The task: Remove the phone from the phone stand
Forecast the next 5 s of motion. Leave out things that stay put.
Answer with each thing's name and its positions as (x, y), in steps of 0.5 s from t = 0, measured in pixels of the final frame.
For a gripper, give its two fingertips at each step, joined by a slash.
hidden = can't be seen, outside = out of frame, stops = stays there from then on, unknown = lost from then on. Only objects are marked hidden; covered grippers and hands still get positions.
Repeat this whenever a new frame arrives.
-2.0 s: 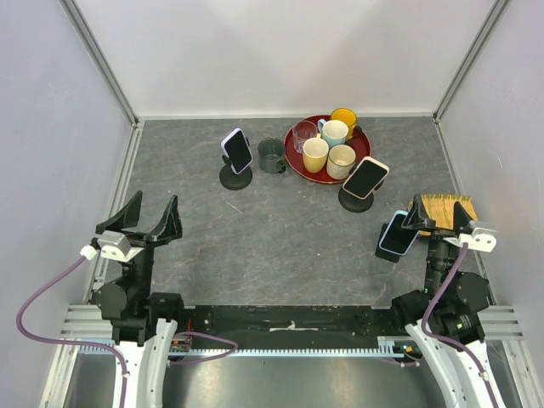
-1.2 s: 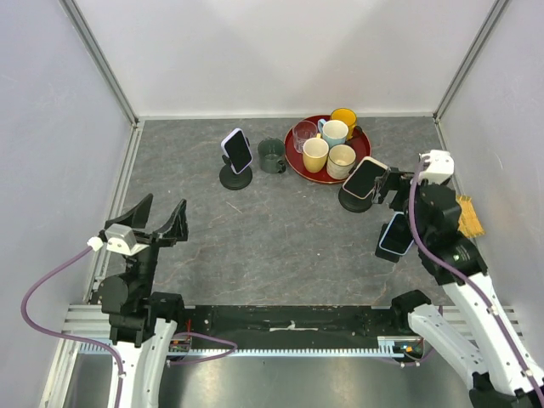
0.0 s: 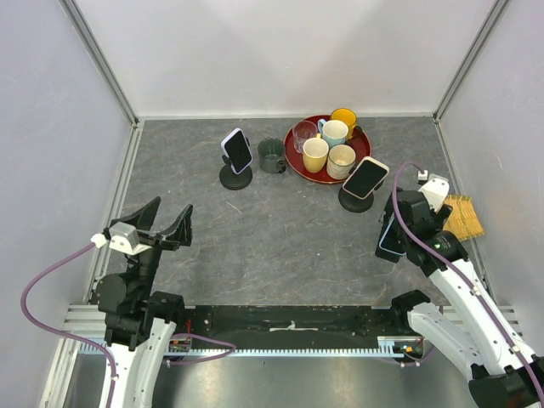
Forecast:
phone in light blue case: (399, 233) (398, 233) (394, 230) (371, 219) (339, 229) (316, 239) (307, 243) (304, 246) (299, 243) (238, 229) (200, 210)
robot's left gripper: (160, 196)/(189, 203) (162, 196)/(191, 204) (174, 197)/(202, 210) (195, 200)/(220, 214) (240, 218)/(258, 230) (278, 232)/(296, 246) (291, 244)/(303, 253) (298, 250)/(301, 252) (295, 248)/(296, 249) (232, 236)/(233, 236) (191, 215)/(192, 214)
robot's right gripper: (393, 210)/(425, 222) (395, 213)/(422, 224) (396, 213)/(424, 222) (376, 199)/(403, 202) (333, 208)/(354, 208) (308, 222)/(329, 222) (303, 224)/(322, 225) (300, 226)/(319, 227) (302, 223)/(324, 223) (322, 212)/(348, 212) (333, 219)/(360, 216)

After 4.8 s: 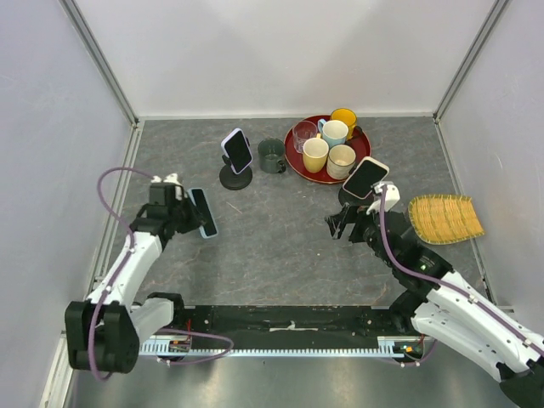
phone in light blue case: (202, 213) (196, 202) (190, 202) stops
phone in cream case: (366, 178) (366, 178) (366, 178) (366, 178) (366, 178) (366, 178) (366, 178) (366, 178) (364, 179) (349, 190) (316, 213)
black round-base phone stand: (359, 190) (359, 190) (359, 190) (359, 190) (359, 190) (359, 190) (359, 190) (359, 190) (357, 190) (342, 199) (304, 221)
robot's left gripper: (203, 221)/(204, 220) (191, 206)/(192, 205) (184, 206)/(192, 204) (171, 210)/(191, 205) (155, 180)/(182, 173) (174, 193)/(204, 194) (179, 192)/(209, 195) (181, 192)/(210, 195) (183, 192)/(212, 196) (192, 192)/(219, 198) (202, 194)/(227, 202)
robot's right gripper: (327, 216)/(354, 215) (346, 217)/(372, 214) (346, 216)/(373, 214) (347, 216)/(374, 215) (357, 198)/(390, 202) (370, 171)/(403, 181) (365, 157)/(395, 170) (364, 157)/(392, 170) (363, 161)/(389, 171) (342, 177)/(370, 175) (304, 203)/(324, 188)

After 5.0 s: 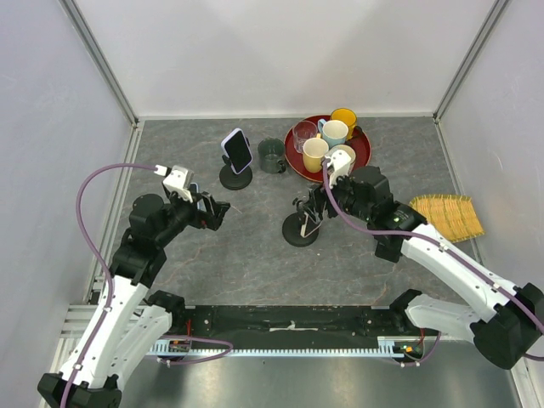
phone in cream case: (313, 215) (304, 218) (304, 218) (306, 218) (308, 216) (309, 216) (309, 216) (311, 215) (316, 217) (320, 219) (325, 220)
black round-base phone stand: (301, 223) (292, 227) (292, 227) (295, 228) (295, 228) (295, 228) (295, 228) (296, 228) (300, 231) (304, 236) (309, 238)
robot's left gripper: (203, 195)/(228, 203) (222, 201)/(242, 215) (226, 203)/(245, 217) (228, 205)/(247, 219) (236, 211)/(254, 222) (260, 219)/(276, 230) (287, 211)/(296, 224) (303, 212)/(308, 223) (309, 219)/(312, 224) (308, 225)/(313, 229) (312, 226)/(317, 229)
robot's right gripper: (302, 205)/(321, 189) (290, 212)/(305, 192) (291, 212)/(306, 192) (296, 215)/(315, 192) (313, 201)/(338, 181) (325, 212)/(351, 191) (326, 213)/(351, 192) (322, 214)/(348, 193) (322, 214)/(348, 194) (326, 203)/(354, 188) (322, 202)/(351, 197)

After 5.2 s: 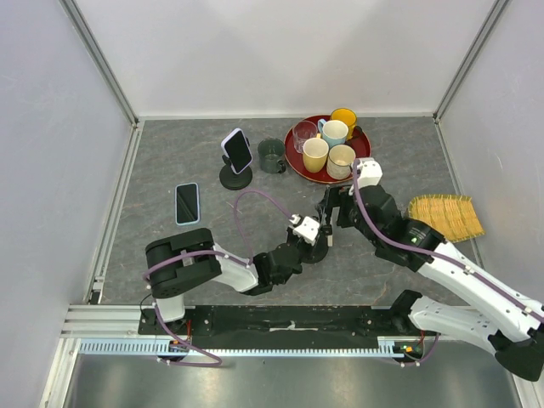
phone in cream case: (329, 220) (330, 220) (330, 220) (330, 220) (332, 221) (338, 224) (341, 229) (342, 234) (354, 226) (361, 224) (363, 218)
robot's left gripper: (315, 226)/(320, 230) (315, 226)/(321, 230) (315, 226)/(321, 230) (315, 226)/(320, 230) (316, 227)/(321, 230) (317, 228)/(323, 231) (322, 230)/(328, 233) (313, 223)/(318, 226) (315, 226)/(321, 229) (301, 238)/(318, 250) (286, 230)/(307, 243)
robot's right gripper: (318, 205)/(346, 201) (322, 202)/(343, 200) (325, 199)/(339, 198) (324, 200)/(336, 199) (330, 201)/(333, 201) (333, 205)/(336, 204) (342, 208)/(345, 208) (338, 216)/(341, 216) (359, 207)/(363, 207) (365, 207)/(368, 206) (370, 198)/(373, 198)

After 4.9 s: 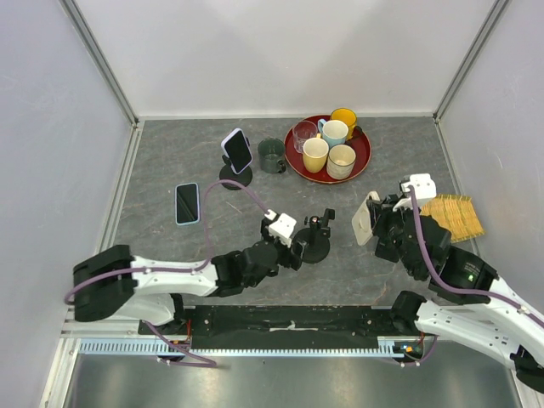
phone in cream case: (366, 218) (343, 211) (329, 196) (320, 190) (313, 186) (309, 190) (264, 192) (217, 194) (207, 196) (213, 196) (215, 198)
robot's left gripper: (287, 230)/(308, 244) (299, 223)/(317, 245) (311, 202)/(330, 227) (316, 191)/(337, 212) (305, 187)/(321, 197) (304, 195)/(306, 196) (267, 195)/(269, 195) (212, 201)/(214, 201) (211, 206)/(212, 205) (215, 200)/(216, 200) (215, 202)/(220, 200)
robot's right gripper: (370, 199)/(373, 199) (349, 190)/(352, 190) (335, 176)/(338, 176) (326, 173)/(329, 173) (322, 169)/(326, 170) (313, 169)/(335, 173) (335, 168)/(363, 172) (366, 178)/(399, 184) (370, 196)/(405, 200) (377, 193)/(412, 199) (376, 193)/(410, 199)

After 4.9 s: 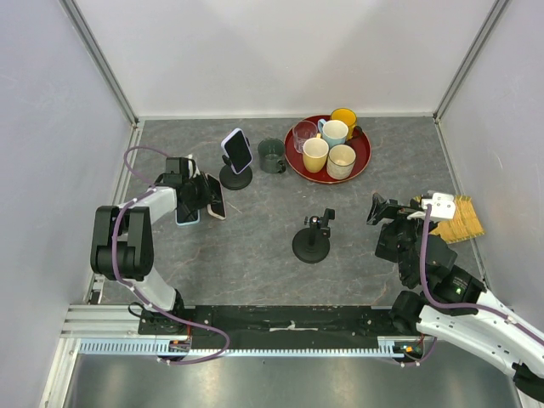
black round-base phone stand: (313, 237) (313, 237) (313, 237) (313, 237) (313, 237) (313, 237) (313, 237) (313, 237) (314, 239) (322, 242) (323, 242)
robot's left gripper: (215, 202)/(220, 200) (207, 202)/(222, 196) (203, 204)/(220, 198) (201, 205)/(219, 199) (202, 203)/(220, 197) (201, 204)/(220, 199) (200, 197)/(220, 192) (184, 185)/(208, 185) (175, 190)/(200, 190) stops
robot's right gripper: (376, 193)/(410, 199) (376, 195)/(411, 200) (378, 196)/(412, 201) (371, 197)/(406, 200) (349, 200)/(383, 195) (346, 204)/(379, 197) (332, 210)/(363, 199) (309, 228)/(335, 211) (307, 223)/(334, 207) (309, 218)/(338, 203) (301, 222)/(328, 204)

